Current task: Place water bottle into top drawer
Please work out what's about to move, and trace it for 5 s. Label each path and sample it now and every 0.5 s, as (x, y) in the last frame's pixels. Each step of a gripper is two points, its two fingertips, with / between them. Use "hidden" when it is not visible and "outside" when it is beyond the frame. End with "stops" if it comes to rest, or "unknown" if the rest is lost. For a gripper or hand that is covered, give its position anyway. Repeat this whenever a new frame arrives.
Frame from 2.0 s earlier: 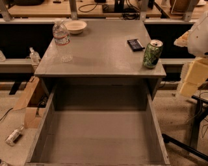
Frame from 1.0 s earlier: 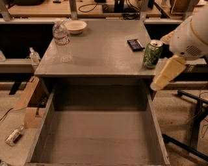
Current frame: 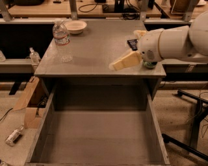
robot gripper with yellow fingers: (110, 67)/(134, 32) (105, 61)/(131, 29) (100, 55)/(128, 26) (93, 49)/(122, 24) (81, 46)/(107, 25) (68, 46)/(93, 25) (58, 46)/(83, 27) (51, 45)/(75, 27) (49, 39)/(67, 28) (49, 36)/(62, 28) (48, 34)/(61, 24)

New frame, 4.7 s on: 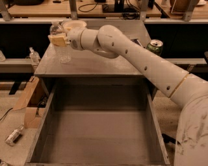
clear plastic water bottle: (60, 42) (61, 37) (71, 36) (81, 41) (84, 51) (87, 61) (89, 78) (89, 97) (84, 109) (78, 116) (75, 118)
robot gripper with yellow fingers: (48, 37)/(62, 29) (48, 32)/(61, 22) (56, 31)/(70, 20) (65, 35)/(81, 24) (68, 46)/(85, 34) (71, 56)/(90, 44) (74, 73)/(93, 61) (75, 93)/(93, 82) (70, 107)/(86, 94) (65, 116)/(79, 102) (63, 118)/(76, 104)

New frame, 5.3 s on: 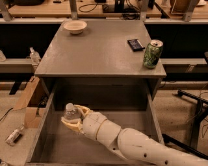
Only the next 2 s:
clear plastic water bottle: (74, 118) (75, 118) (77, 119) (78, 119) (80, 119)
robot gripper with yellow fingers: (62, 119)/(74, 105) (63, 117)/(76, 105) (65, 117)/(78, 106) (65, 118)/(81, 104) (62, 123)/(88, 101)

